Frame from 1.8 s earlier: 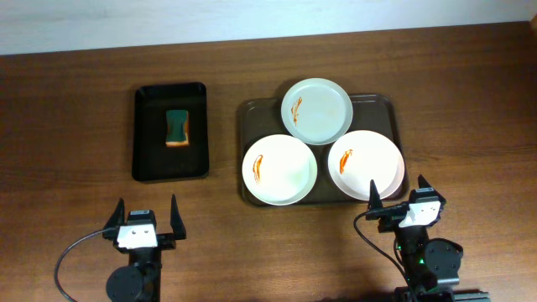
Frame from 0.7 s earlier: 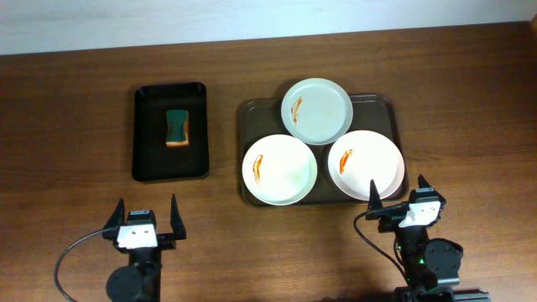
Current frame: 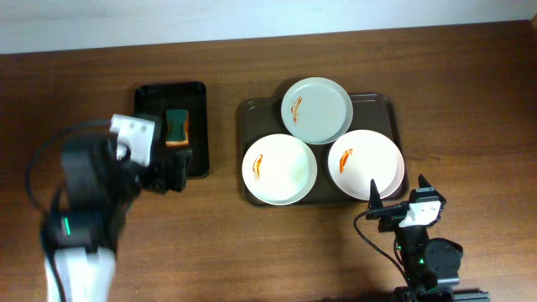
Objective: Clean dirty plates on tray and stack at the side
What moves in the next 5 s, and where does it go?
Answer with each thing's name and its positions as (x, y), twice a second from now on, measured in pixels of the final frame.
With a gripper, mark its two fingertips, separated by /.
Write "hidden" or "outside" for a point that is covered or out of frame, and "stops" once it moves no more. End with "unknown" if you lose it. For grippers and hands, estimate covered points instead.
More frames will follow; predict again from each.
green and orange sponge: (177, 128) (177, 128) (177, 128) (176, 129) (175, 130) (175, 131) (175, 132) (172, 123) (167, 103) (161, 82) (162, 81)
robot's left gripper: (144, 149)/(189, 161) (161, 110)/(198, 115) (162, 144)/(190, 142) (178, 138)/(180, 138) (177, 144)/(179, 144) (172, 125)/(186, 126) (167, 151)/(186, 152) (169, 139)/(186, 140) (174, 107)/(174, 107) (163, 82)/(163, 82) (178, 104)/(179, 104)

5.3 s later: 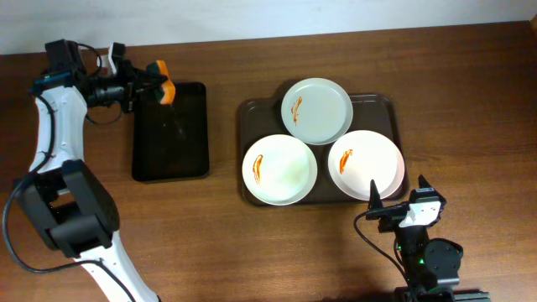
green and orange sponge: (163, 83) (155, 86) (142, 58) (151, 75) (190, 100) (255, 147) (266, 167) (265, 167) (265, 167) (267, 162) (267, 166)
robot's left gripper: (172, 87)/(172, 87) (161, 95)/(161, 95) (147, 69)/(147, 69) (167, 100)/(167, 100) (176, 98)/(176, 98) (267, 161)/(267, 161) (268, 170)/(268, 170) (265, 170)/(265, 170) (265, 170)/(265, 170) (268, 163)/(270, 164) (259, 162)/(275, 165)
robot's right gripper: (373, 181)/(417, 179) (373, 181)/(417, 179) (373, 181)/(417, 179) (373, 181)/(417, 179) (374, 180)/(418, 179) (345, 189)/(381, 168) (324, 138)/(350, 137) (320, 144)/(329, 145) (308, 157)/(314, 157) (309, 160)/(311, 160) (309, 160)/(311, 160)

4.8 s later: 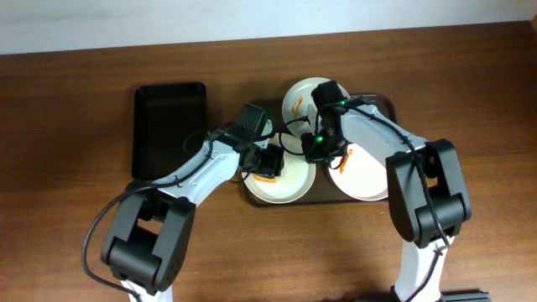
green and orange sponge: (267, 167) (267, 165) (271, 167) (270, 157) (259, 155) (248, 157) (246, 155) (215, 135) (185, 115) stops
cream plate: (279, 168) (279, 168) (279, 168) (279, 167) (275, 167) (271, 166) (272, 167) (288, 153) (299, 130) (336, 108) (429, 121)
robot's left gripper: (255, 169)/(280, 173) (265, 170)/(267, 171) (271, 173)/(271, 173) (245, 143)/(245, 143) (259, 168)/(259, 168) (241, 141)/(241, 141) (239, 170)/(239, 170) (195, 118)/(195, 118) (181, 118)/(181, 118) stops
robot's right gripper: (309, 160)/(311, 160) (309, 160)/(311, 160) (309, 160)/(311, 160) (310, 160)/(312, 160) (310, 160)/(312, 160) (306, 162)/(306, 162) (306, 162)/(307, 162) (322, 133)/(323, 133) (314, 102)/(315, 102) (359, 112)/(360, 112) (491, 150)/(491, 151)

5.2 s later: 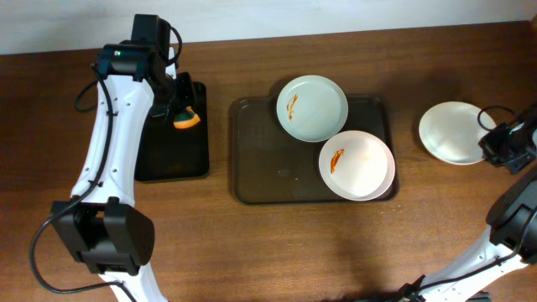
green and orange sponge: (185, 115) (202, 122) (218, 129) (230, 132) (233, 136) (236, 133) (253, 129) (259, 136) (261, 146) (255, 151) (250, 134)
pale blue plate: (312, 108) (312, 108) (312, 108) (301, 111) (285, 132) (285, 133) (281, 136) (278, 139) (276, 141) stops
robot's left gripper: (181, 118)/(181, 118) (199, 124)/(199, 124) (207, 133)/(207, 133) (227, 133)/(227, 133) (230, 137)/(230, 137) (231, 135)/(231, 135) (236, 128)/(236, 128) (276, 144)/(276, 144) (261, 143)/(261, 143) (245, 157)/(245, 157) (248, 138)/(248, 138)
robot's right gripper: (483, 165)/(483, 165) (458, 130)/(488, 161) (342, 119)/(376, 128) (324, 117)/(333, 118) (316, 135)/(327, 135) (314, 124)/(321, 123) (315, 132)/(316, 132) (310, 143)/(311, 144) stops

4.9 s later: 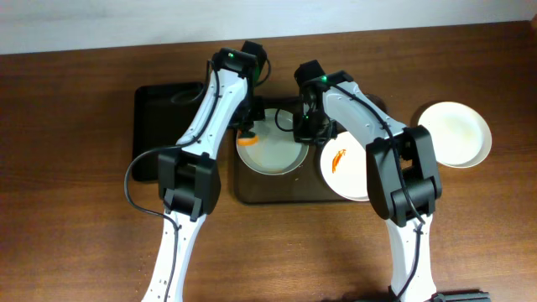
green and orange sponge: (248, 133) (263, 140) (259, 138) (244, 134) (223, 112) (214, 103) stops
pale blue plate: (272, 142) (274, 142) (274, 142) (282, 133) (301, 111) (344, 98) (426, 118) (481, 133) (454, 133) stops
robot's left gripper: (243, 137)/(243, 137) (261, 145)/(261, 145) (267, 143)/(267, 143) (237, 141)/(237, 141) (207, 106)/(207, 106) stops
robot's right gripper: (308, 143)/(308, 144) (310, 144)/(311, 144) (310, 143)/(311, 143) (306, 143)/(306, 143) (352, 89)/(352, 89) (340, 66)/(341, 65) (477, 127)/(477, 127) (503, 166)/(503, 167) (476, 135)/(506, 168) (404, 158)/(436, 186) (371, 175)/(389, 188)

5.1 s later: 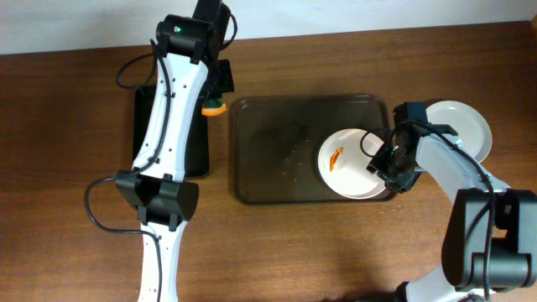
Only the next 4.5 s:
green and orange sponge: (214, 103) (214, 103) (254, 133) (273, 147) (276, 148) (278, 143) (278, 143) (276, 144) (284, 139) (282, 158)
pale pink plate: (356, 164) (318, 154) (301, 150) (295, 149) stops
robot's left gripper: (207, 106)/(208, 106) (208, 106)/(208, 106) (255, 135)/(255, 135) (276, 154)/(276, 154) (271, 146)/(291, 149) (241, 147)/(263, 148) (251, 143)/(272, 145) (269, 151)/(284, 157) (283, 146)/(283, 146) (281, 165)/(281, 165)
robot's right gripper: (371, 174)/(387, 186) (352, 172)/(354, 173) (327, 159)/(327, 159) (327, 159)/(327, 159) (316, 155)/(340, 166) (327, 130)/(345, 130) (330, 151)/(331, 152) stops

